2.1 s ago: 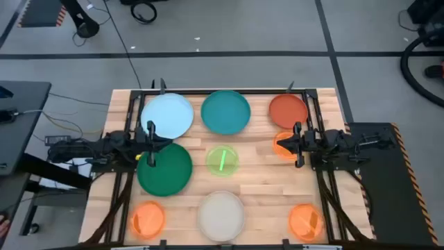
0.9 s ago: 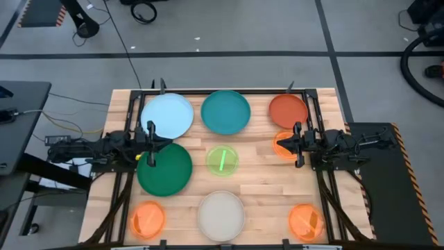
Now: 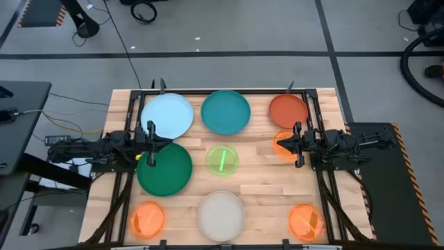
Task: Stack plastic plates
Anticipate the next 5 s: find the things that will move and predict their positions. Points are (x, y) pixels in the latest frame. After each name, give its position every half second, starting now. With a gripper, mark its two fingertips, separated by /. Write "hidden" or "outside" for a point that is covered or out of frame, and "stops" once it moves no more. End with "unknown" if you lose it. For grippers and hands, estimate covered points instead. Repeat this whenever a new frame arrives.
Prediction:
robot's left gripper: (173, 140)/(173, 141) (173, 140)/(173, 141) (173, 140)/(173, 141) (173, 140)/(173, 141) (173, 140)/(173, 141) (173, 140)/(173, 141) (173, 140)/(173, 141) (165, 135)/(165, 136) (181, 134)/(181, 134) (207, 131)/(207, 132) (214, 127)/(215, 133)
robot's right gripper: (277, 142)/(277, 141) (277, 139)/(277, 138) (294, 125)/(294, 124) (278, 133)/(278, 132) (254, 137)/(254, 136) (229, 142)/(230, 136) (225, 138)/(227, 131) (235, 142)/(236, 134) (243, 137)/(244, 130) (249, 152)/(250, 145) (249, 152)/(250, 146)

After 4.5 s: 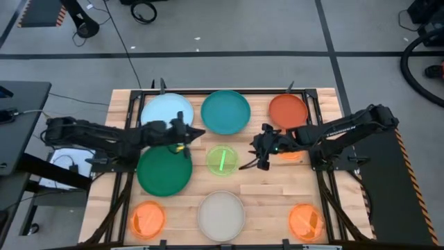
teal plate: (225, 112) (225, 112) (225, 112) (225, 112) (225, 111) (226, 112) (209, 114) (176, 111) (166, 112) stops
robot's left gripper: (207, 131)/(207, 132) (214, 127)/(215, 133) (217, 123)/(216, 132) (218, 126)/(216, 135) (216, 127)/(215, 132) (218, 131)/(217, 132) (214, 136)/(214, 137) (183, 132)/(183, 133) (181, 124)/(182, 124) stops

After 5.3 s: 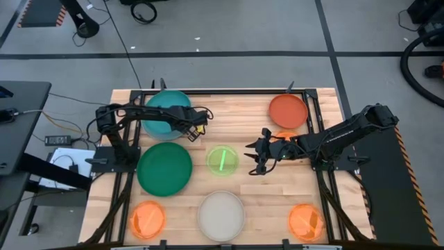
dark green plate: (164, 169) (164, 169) (164, 169) (164, 169) (164, 169) (164, 169) (165, 172) (166, 176) (176, 163) (183, 138) (176, 112)
robot's left gripper: (183, 125)/(184, 126) (183, 128)/(184, 130) (181, 128)/(185, 131) (183, 125)/(187, 130) (193, 170)/(197, 176) (186, 181)/(193, 187) (181, 183)/(185, 187) (182, 191)/(183, 192) (185, 193)/(185, 193) (199, 163)/(199, 164) (185, 130)/(185, 130)
robot's right gripper: (244, 154)/(246, 147) (244, 155)/(245, 148) (244, 155)/(246, 148) (244, 155)/(245, 148) (244, 155)/(245, 148) (242, 151)/(243, 144) (242, 157)/(243, 150) (244, 163)/(244, 156) (244, 163)/(245, 156) stops

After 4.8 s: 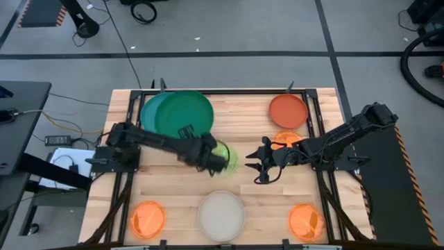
dark green plate: (184, 116) (165, 107) (157, 104) (164, 109) (161, 110) (162, 111) (163, 112) stops
robot's left gripper: (195, 141)/(195, 141) (176, 117)/(177, 118) (178, 115)/(179, 115) (181, 120)/(181, 121) (179, 122)/(179, 122) (180, 124)/(181, 125) (182, 126)/(182, 126) (184, 127)/(184, 128) (182, 126)/(184, 129) (179, 125)/(183, 128) (185, 120)/(191, 126)

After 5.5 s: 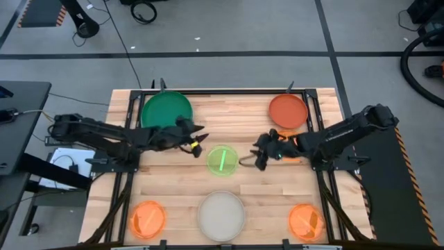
brick red plate: (288, 111) (288, 111) (288, 111) (288, 111) (288, 111) (289, 109) (287, 110) (286, 111) (287, 111) (286, 109) (260, 111)
robot's left gripper: (205, 127)/(209, 134) (198, 110)/(201, 116) (192, 88)/(196, 94) (197, 95)/(201, 102) (206, 112)/(207, 121) (206, 113)/(207, 122) (206, 113)/(207, 122) (207, 117)/(207, 126) stops
robot's right gripper: (250, 149)/(253, 144) (255, 119)/(260, 115) (259, 112)/(264, 108) (267, 116)/(272, 113) (270, 113)/(275, 110) (271, 116)/(278, 111) (268, 117)/(275, 113) (266, 121)/(272, 116) (269, 124)/(273, 120) (272, 119)/(272, 118) (255, 126)/(255, 126)

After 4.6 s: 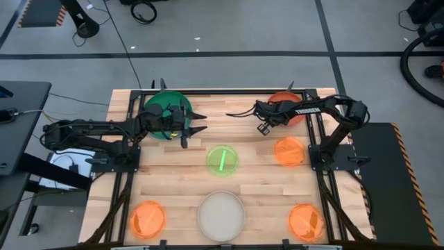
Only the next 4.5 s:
brick red plate: (286, 109) (254, 112) (238, 142) (232, 153) (229, 157) (227, 156) (223, 152) (203, 133) (183, 113) (166, 107)
robot's left gripper: (207, 117)/(207, 126) (205, 123)/(205, 132) (209, 148)/(207, 156) (215, 159)/(210, 170) (217, 157)/(212, 169) (217, 161)/(215, 165) (215, 166)/(214, 167) (211, 160)/(211, 161) (186, 130)/(187, 130) (177, 118)/(177, 118)
robot's right gripper: (272, 119)/(272, 119) (251, 133)/(251, 132) (250, 161)/(249, 161) (249, 170)/(249, 170) (248, 171)/(248, 171) (247, 171)/(246, 171) (246, 170)/(245, 170) (253, 165)/(248, 157) (249, 155)/(248, 145) (248, 161)/(247, 152)

